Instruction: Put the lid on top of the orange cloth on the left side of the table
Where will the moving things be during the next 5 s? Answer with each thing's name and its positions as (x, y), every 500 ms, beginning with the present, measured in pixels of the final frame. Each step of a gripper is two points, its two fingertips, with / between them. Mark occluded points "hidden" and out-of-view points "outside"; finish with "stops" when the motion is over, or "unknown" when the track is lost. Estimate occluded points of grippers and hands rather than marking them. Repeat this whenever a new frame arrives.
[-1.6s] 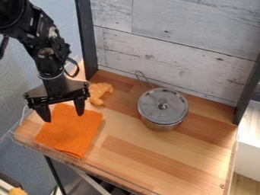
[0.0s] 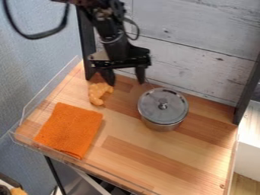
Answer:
round steel lid: (163, 106) (163, 106) (163, 106) (164, 106) (165, 105) (165, 104) (165, 102) (142, 100) (106, 102) (99, 110) (92, 117)
black robot gripper: (112, 85)/(141, 84) (130, 92)/(158, 93) (143, 97)/(168, 100) (149, 101)/(169, 104) (155, 105)/(170, 107) (160, 106)/(169, 107) (160, 104)/(170, 105) (137, 102)/(146, 103) (101, 104)/(110, 104) (90, 111)/(104, 112) (78, 119)/(99, 120)

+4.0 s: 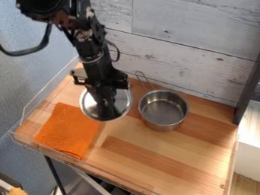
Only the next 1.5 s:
round steel lid: (106, 102) (99, 110) (92, 117) (84, 125)
black robot gripper: (101, 104)/(110, 104) (90, 111)/(104, 112) (78, 119)/(99, 120) (67, 126)/(94, 128)

